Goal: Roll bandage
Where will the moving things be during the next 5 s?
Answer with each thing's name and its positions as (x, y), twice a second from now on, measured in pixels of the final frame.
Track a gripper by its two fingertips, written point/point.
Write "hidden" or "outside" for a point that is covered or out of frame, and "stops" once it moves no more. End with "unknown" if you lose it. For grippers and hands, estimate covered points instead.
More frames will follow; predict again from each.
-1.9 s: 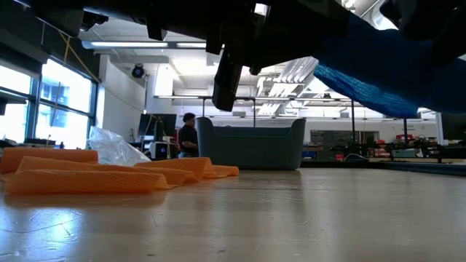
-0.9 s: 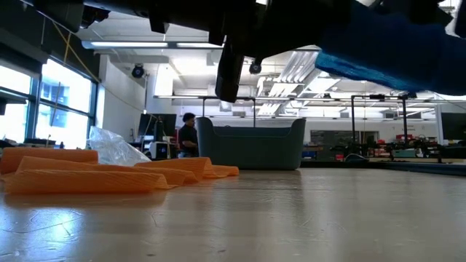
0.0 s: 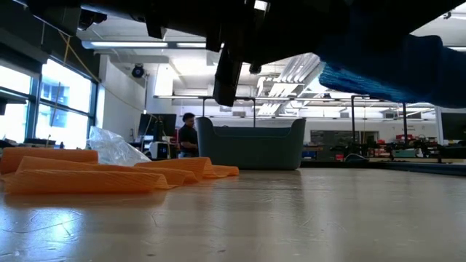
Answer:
blue bandage: (400, 63) (396, 52) (391, 42) (389, 31) (393, 31) (390, 29) (390, 29) (396, 16) (399, 9) hidden hidden
robot's left gripper: (362, 27)/(363, 26) outside outside outside outside outside outside outside outside outside outside
robot's right gripper: (366, 50)/(333, 67) (440, 75)/(388, 89) outside outside (438, 68)/(391, 75) outside/(459, 103) outside outside (384, 32)/(383, 33) outside outside

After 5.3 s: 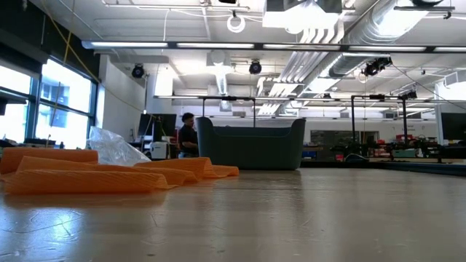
blue bandage: hidden hidden hidden (441, 17) (423, 75) (377, 164) (381, 170) (409, 174) stops
robot's left gripper: outside outside outside outside outside outside outside (302, 27)/(317, 7) (302, 29)/(318, 10) (159, 102)/(167, 100) (136, 123)/(143, 125)
robot's right gripper: outside outside outside outside outside/(455, 149) (393, 188)/(366, 188) (382, 127)/(362, 131) (441, 125)/(405, 130) (425, 128)/(397, 131) (411, 65)/(380, 81) (408, 58)/(376, 76)

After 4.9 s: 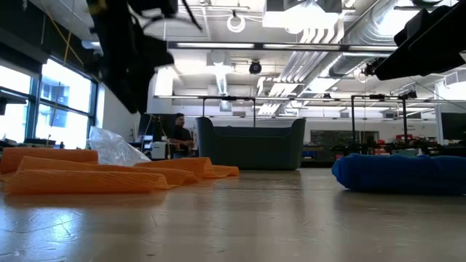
clear plastic zip bag: (115, 150) (115, 150) (117, 151) (138, 139) (215, 60) hidden hidden hidden hidden (277, 47) (276, 75)
robot's left gripper: (136, 111)/(144, 112) (133, 135)/(138, 137) (102, 119)/(109, 124) (106, 145)/(107, 146) (183, 72)/(183, 72) outside outside outside outside (198, 27)/(197, 20) outside
robot's right gripper: (407, 57)/(376, 75) (404, 62)/(375, 79) (400, 66)/(372, 83) (401, 68)/(373, 85) (449, 44)/(408, 64) outside outside outside outside outside (309, 81)/(309, 81)

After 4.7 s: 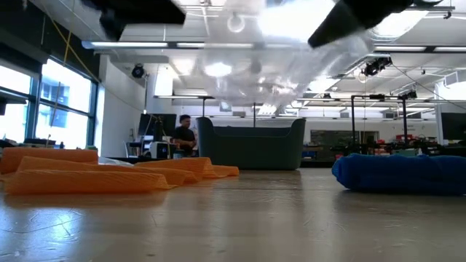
clear plastic zip bag: (277, 47) (275, 93) (284, 90) (292, 88) (324, 64) (331, 55) (328, 55) (328, 55) (332, 58) stops
robot's left gripper: (186, 19)/(187, 15) (245, 29)/(253, 24) (274, 27)/(277, 25) (271, 24)/(271, 24) outside outside outside outside outside outside outside
robot's right gripper: (311, 44)/(311, 44) (311, 95)/(311, 95) (315, 90)/(315, 90) (351, 29)/(341, 33) outside outside outside outside outside outside outside

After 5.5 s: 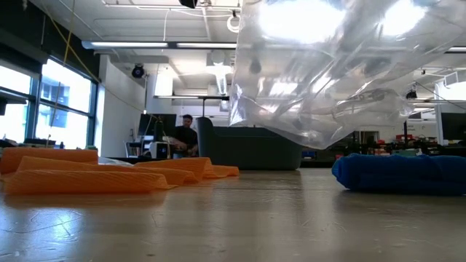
clear plastic zip bag: (335, 58) (349, 45) (337, 56) (326, 56) (330, 58) (317, 79) (302, 67) (307, 73) (300, 69) (292, 84) (282, 96)
robot's left gripper: outside outside outside outside outside (244, 14)/(250, 4) outside outside outside (289, 5)/outside (295, 12)/(304, 5)
robot's right gripper: outside outside outside outside outside/(360, 6) (356, 35)/(356, 35) (343, 27)/(343, 27) (345, 27)/(345, 27) (331, 22)/(331, 22) (324, 25)/(324, 25) (313, 58)/(313, 58)

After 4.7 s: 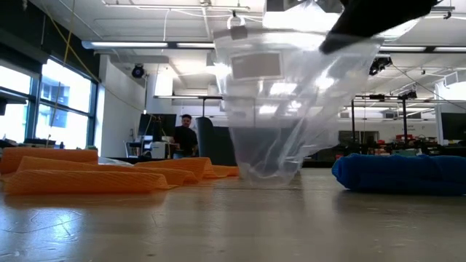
blue bandage: (406, 175) (406, 175) (406, 175) (406, 175) (406, 175) (404, 175) (404, 175) (404, 175) (403, 175) (399, 175) (389, 160)
clear plastic zip bag: (288, 96) (278, 96) (295, 90) (286, 94) (266, 102) (268, 102) (269, 106) (269, 108) (266, 106) (271, 106) (271, 103)
robot's left gripper: outside (292, 39)/(304, 34) (268, 67)/(274, 66) (256, 74)/(256, 74) (235, 81)/(235, 81) (234, 83)/(235, 83) (238, 92)/(238, 92) (238, 96)/(238, 96) (231, 91)/(231, 91) (235, 89)/(235, 89) (236, 86)/(236, 86)
robot's right gripper: (323, 50)/(323, 50) (315, 55)/(315, 55) (323, 43)/(323, 43) (321, 49)/(315, 49) (421, 119)/(396, 113) (453, 119)/(421, 122) (409, 80)/(383, 89) (461, 124)/(413, 127) outside/(446, 159) (454, 196)/(416, 188) (430, 177)/(425, 177)

